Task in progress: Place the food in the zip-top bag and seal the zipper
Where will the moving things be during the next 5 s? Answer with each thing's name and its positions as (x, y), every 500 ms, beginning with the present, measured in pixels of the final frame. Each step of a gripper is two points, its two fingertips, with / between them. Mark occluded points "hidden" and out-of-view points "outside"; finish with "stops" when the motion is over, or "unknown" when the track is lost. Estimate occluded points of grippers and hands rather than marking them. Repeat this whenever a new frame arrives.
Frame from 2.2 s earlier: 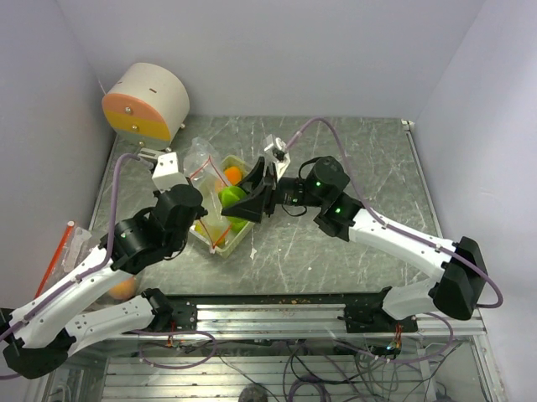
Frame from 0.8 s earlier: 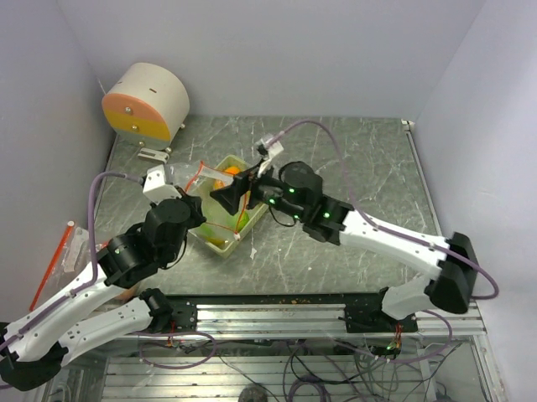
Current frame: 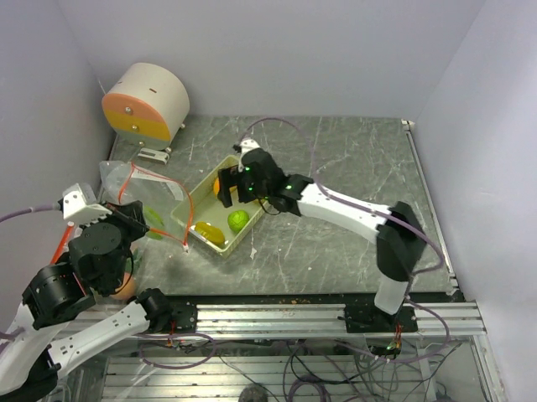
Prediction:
clear zip-top bag with orange zipper: (146, 203) (144, 206) (143, 209) (157, 205) (178, 201) (190, 203) (190, 205) (173, 208) (161, 213) (159, 215) (159, 216)
green star fruit: (153, 222) (151, 224) (152, 227) (165, 224) (179, 226) (184, 231) (183, 231) (171, 234) (164, 240) (162, 241) (161, 244)
round green fruit: (238, 221) (238, 222) (239, 220) (231, 210) (215, 203) (203, 210) (195, 217) (184, 219) (176, 223) (174, 225) (173, 227)
orange mango: (226, 183) (227, 183) (231, 179) (230, 180) hidden hidden hidden (230, 186) (230, 186) (229, 186) (236, 187)
yellow star fruit: hidden (254, 186) hidden hidden hidden hidden hidden (261, 192) (260, 193) (262, 193) (265, 186)
pale green plastic basket: (222, 206) (225, 206) (228, 206) (229, 207) (230, 207) (230, 207) (230, 207) (230, 207) (230, 207) (230, 206) (234, 202)
robot's left gripper: (138, 201)/(138, 201) (135, 206)/(135, 206) (133, 208)/(133, 208) (147, 205)/(147, 205) (176, 197)/(176, 197) (186, 196)/(186, 196) (184, 196)/(184, 196) (158, 203)/(158, 203) (154, 205)/(154, 205) (150, 208)/(150, 208) (150, 209)/(150, 209)
robot's right gripper: (219, 197)/(245, 187) (224, 226)/(248, 212) (231, 226)/(246, 217) (220, 197)/(231, 183) (204, 217)/(205, 200) (193, 195)/(211, 179) (212, 195)/(233, 172) (224, 164)/(250, 156) (222, 177)/(249, 176) (222, 181)/(247, 183) (227, 180)/(246, 181)

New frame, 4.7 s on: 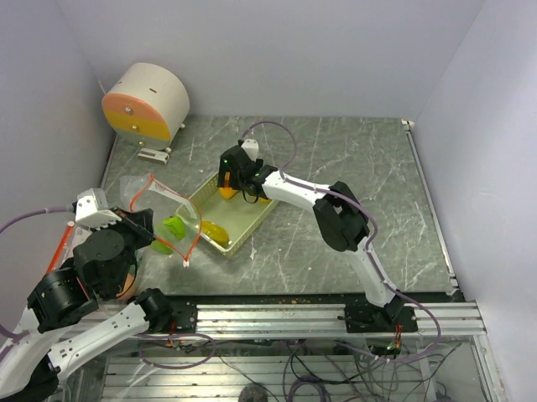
clear zip-top bag with orange zipper: (159, 216) (160, 217) (160, 217) (161, 217) (161, 218) (163, 220) (184, 217) (201, 217) (203, 217) (197, 219) (174, 219)
green star fruit: (161, 244) (162, 244) (162, 245) (163, 245) (163, 245) (164, 246) (181, 241) (195, 240) (195, 243) (186, 242) (163, 245)
round green fruit: (173, 227) (174, 228) (174, 228) (175, 228) (175, 229) (176, 230) (194, 227) (208, 226) (207, 227) (197, 226) (178, 227)
orange mango: (229, 186) (242, 189) (250, 200) (251, 202) (249, 196) (242, 172) (218, 195) (209, 197) (213, 208) (207, 220) (195, 230)
yellow star fruit: (263, 192) (267, 181) (274, 183) hidden hidden (270, 183) (270, 183) (270, 183) (270, 183) (270, 183) hidden
yellow star fruit: (214, 232) (224, 226) (229, 227) stops
pale green plastic basket: (231, 206) (237, 199) (243, 200) stops
robot's left gripper: (150, 209)/(150, 209) (150, 210)/(150, 210) (150, 210)/(150, 210) (151, 210)/(151, 210) (151, 210)/(151, 210) (151, 212)/(151, 212) (172, 207)/(172, 207) (193, 204)/(193, 204) (196, 203)/(196, 203) (185, 208)/(185, 208) (158, 207)/(158, 207)
robot's right gripper: (223, 181)/(247, 183) (232, 183)/(249, 182) (233, 198)/(258, 190) (237, 196)/(262, 189) (241, 197)/(259, 192) (237, 184)/(255, 178) (206, 210)/(211, 194) (201, 209)/(207, 198) (199, 205)/(220, 193) (223, 186)/(247, 170) (234, 181)/(263, 174)

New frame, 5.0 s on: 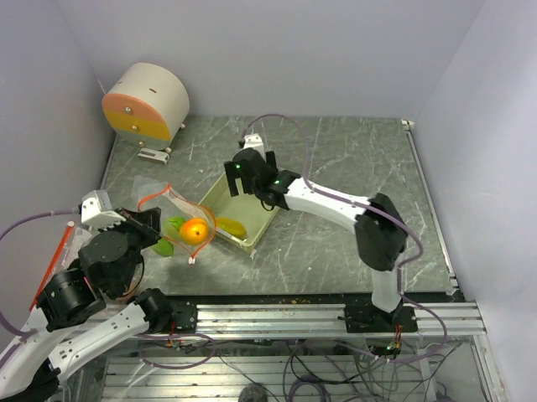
clear zip-top bag with orange zipper: (172, 219) (169, 222) (167, 223) (174, 222) (191, 217) (204, 215) (205, 221) (190, 223) (166, 225) stops
green star fruit: (161, 245) (156, 248) (154, 250) (158, 248) (175, 240) (189, 236) (192, 249) (173, 248) (153, 254) stops
round green fruit: (176, 227) (171, 229) (170, 231) (174, 230) (189, 228) (202, 228) (202, 237) (188, 231) (166, 238) stops
orange mango: (194, 231) (188, 235) (186, 239) (192, 238) (207, 233) (220, 229) (223, 226) (206, 236) (189, 231) stops
yellow star fruit: hidden hidden hidden (243, 160) (228, 191) (214, 214) (208, 210) (176, 212) (157, 217) stops
robot's left gripper: (158, 208)/(158, 208) (152, 211)/(152, 211) (151, 213)/(151, 213) (159, 211)/(159, 211) (190, 198)/(190, 198) (193, 197)/(193, 197) (195, 203)/(195, 203) (178, 208)/(178, 208) (149, 206)/(149, 206) stops
robot's right gripper: (235, 183)/(264, 176) (258, 188)/(283, 177) (261, 191)/(274, 184) (241, 175)/(254, 165) (223, 237)/(223, 220) (220, 229)/(226, 216) (199, 215)/(215, 194) (229, 199)/(251, 178) (229, 218)/(250, 203) (220, 226)/(240, 212) (221, 226)/(235, 216)

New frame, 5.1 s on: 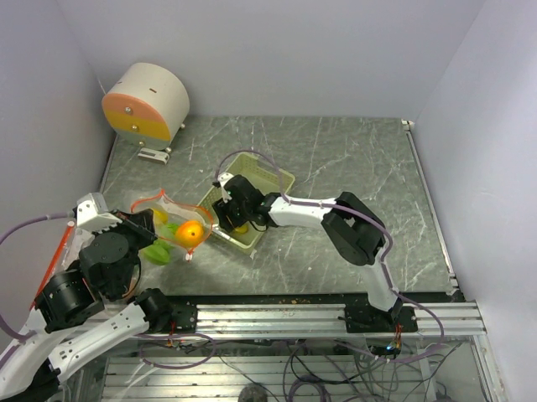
clear zip-top bag with orange zipper: (166, 226) (187, 216) (219, 206) (244, 210) (252, 218) (250, 218) (250, 219) (250, 218) (252, 209) (255, 191) (259, 223)
green star fruit: (155, 254) (170, 243) (199, 229) (228, 228) (237, 232) (237, 232) (236, 232) (236, 231) (235, 223) (233, 208) (243, 234)
round green fruit: (168, 235) (184, 227) (214, 216) (241, 215) (246, 220) (246, 221) (246, 221) (246, 220) (246, 212) (249, 197) (253, 221)
orange mango: (190, 234) (207, 224) (237, 214) (262, 218) (269, 227) (267, 228) (266, 228) (265, 228) (265, 220) (271, 206) (272, 234)
yellow star fruit: (158, 218) (177, 206) (208, 193) (235, 197) (243, 205) (244, 206) (245, 207) (246, 208) (246, 200) (251, 180) (260, 207)
yellow star fruit: (234, 225) (251, 197) (271, 174) (272, 189) (265, 205) (258, 211) (280, 244) (321, 288) (352, 292) (351, 296) (351, 296)
robot's left gripper: (150, 209)/(150, 209) (154, 209)/(154, 209) (203, 179)/(203, 179) (242, 201)/(242, 201) (240, 194)/(240, 194) (239, 196)/(239, 196) (239, 196)/(239, 196) (239, 196)/(239, 196) (239, 192)/(239, 192) (245, 164)/(245, 164) (250, 204)/(250, 204)
robot's right gripper: (222, 225)/(234, 216) (228, 201)/(242, 191) (257, 173)/(273, 163) (262, 189)/(275, 176) (249, 211)/(260, 199) (242, 212)/(256, 202) (241, 206)/(265, 194) (257, 198)/(288, 189) (301, 223)/(334, 224) (320, 252)/(354, 257) (326, 278)/(360, 286)

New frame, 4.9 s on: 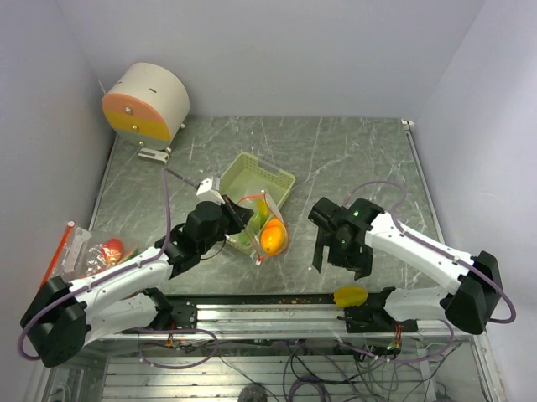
clear zip-top bag with orange zipper: (259, 225) (257, 217) (256, 215) (253, 216) (252, 216) stops
green star fruit: (244, 234) (241, 231) (240, 230) (239, 230) (238, 229) (238, 229) (238, 229) (239, 228) (241, 226) stops
orange mango: (273, 236) (269, 228) (268, 227) (266, 227) (265, 228) (265, 227) (264, 227) stops
yellow star fruit: (351, 296) (350, 296) (350, 297) (341, 296) (325, 296) (303, 297) (295, 297) (295, 297) (296, 297) (294, 298) (284, 288)
robot's left gripper: (251, 211)/(251, 211) (246, 196)/(246, 196) (245, 198)/(245, 198) (242, 199)/(242, 199) (240, 200)/(240, 200) (240, 200)/(240, 200) (239, 201)/(239, 201) (238, 202)/(238, 202) stops
robot's right gripper: (322, 270)/(356, 277) (332, 288)/(364, 302) (333, 287)/(362, 305) (334, 285)/(360, 301) (335, 273)/(337, 274) (305, 255)/(332, 263) (280, 272)/(311, 266) (277, 291)/(301, 272) (280, 302)/(297, 278) (284, 310)/(302, 285) (288, 303)/(299, 290)

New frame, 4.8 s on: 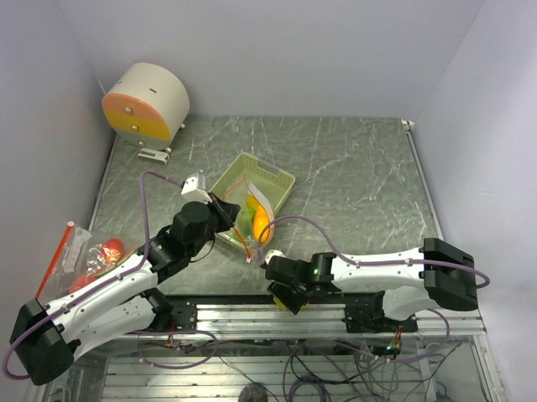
clear zip-top bag with orange zipper: (248, 216) (247, 216) (247, 216) (247, 213) (249, 212) (251, 210) (252, 208) (254, 204) (254, 197) stops
green star fruit: (243, 223) (243, 223) (243, 224) (241, 231) (239, 233) (239, 233) (239, 232) (238, 228) (231, 207) (230, 197) (235, 204)
round green fruit: (249, 215) (248, 215) (248, 214) (247, 216) (247, 219) (246, 220) (246, 219) (245, 213) (241, 193) (238, 188) (240, 193)
orange mango: (261, 224) (261, 225) (261, 225) (262, 227) (264, 222) (265, 217) (266, 212) (265, 208) (261, 199) (257, 196) (258, 194)
yellow star fruit: (253, 204) (252, 205) (251, 206) (247, 203) (248, 203) (250, 205) (252, 205) (250, 203) (237, 201) (232, 199) (237, 204)
yellow star fruit: (290, 300) (273, 270) (241, 229) (258, 207) (254, 215) (251, 217) (251, 219) (249, 220) (242, 207) (240, 206) (243, 211)
robot's left gripper: (237, 206)/(237, 206) (235, 206)/(235, 206) (236, 206)/(236, 206) (236, 204)/(236, 204) (238, 205)/(238, 205) (244, 193)/(244, 193) (246, 194)/(246, 194) (215, 191)/(241, 190) (214, 192)/(228, 197) (223, 185)/(241, 200) (235, 185)/(250, 198)
robot's right gripper: (290, 306)/(300, 293) (280, 287)/(291, 274) (241, 244)/(253, 232) (256, 208)/(269, 203) (242, 218)/(267, 203) (249, 235)/(265, 215) (250, 234)/(254, 228) (253, 209)/(254, 208) (237, 167)/(238, 166) (233, 166)/(234, 166) (229, 169)/(231, 168)

